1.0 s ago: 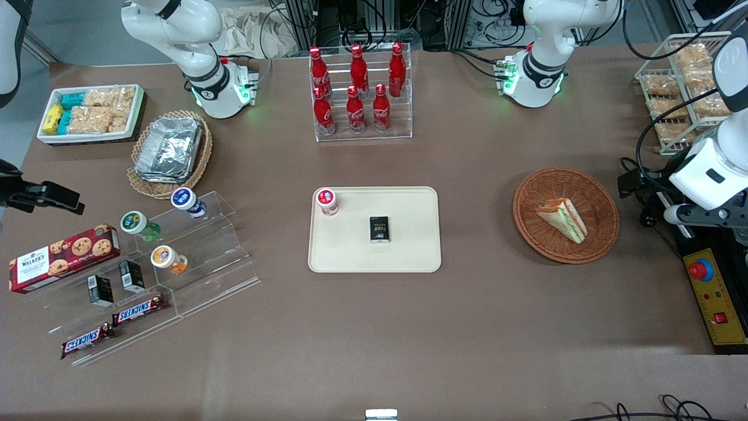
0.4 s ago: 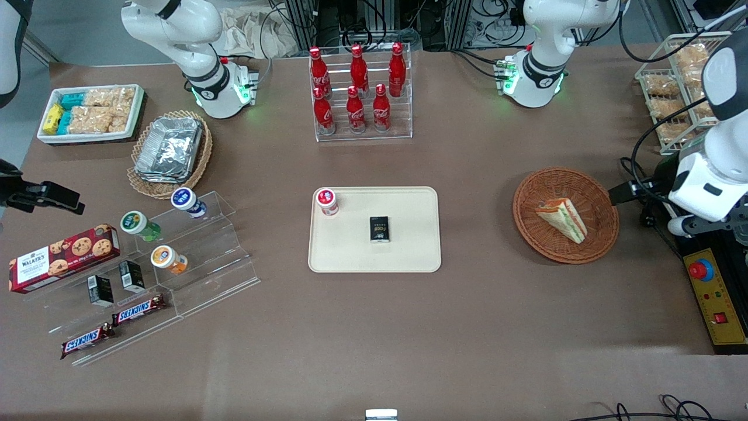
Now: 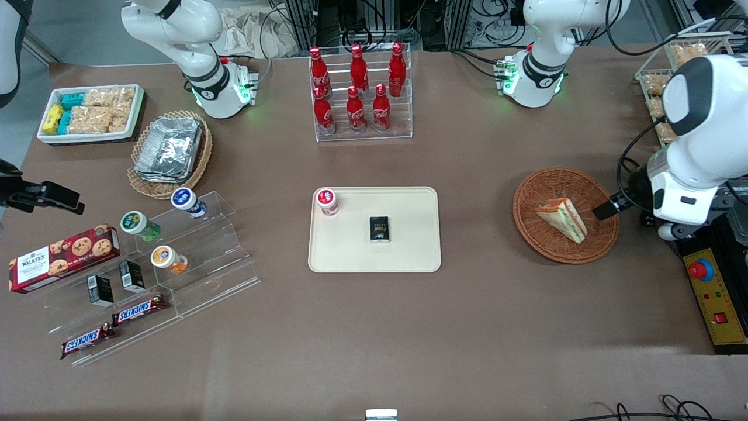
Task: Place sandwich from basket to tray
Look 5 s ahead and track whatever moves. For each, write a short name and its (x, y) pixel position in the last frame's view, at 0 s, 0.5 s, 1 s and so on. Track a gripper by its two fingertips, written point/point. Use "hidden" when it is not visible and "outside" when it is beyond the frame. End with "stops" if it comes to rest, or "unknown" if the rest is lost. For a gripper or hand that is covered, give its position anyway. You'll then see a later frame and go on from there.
wrapped triangular sandwich: (563, 219) (563, 219) (563, 219) (564, 219) (565, 222) (583, 215) (583, 201) (498, 213) (439, 229) (417, 233) (418, 234)
gripper: (597, 215)/(629, 195) (582, 221)/(600, 195) (567, 230)/(580, 205) (558, 228)/(571, 203) (559, 223)/(565, 211) (578, 212)/(583, 206) (579, 194)/(587, 188) (487, 204)/(496, 202) (428, 211)/(437, 210) (414, 218)/(421, 218) (413, 225)/(427, 224)

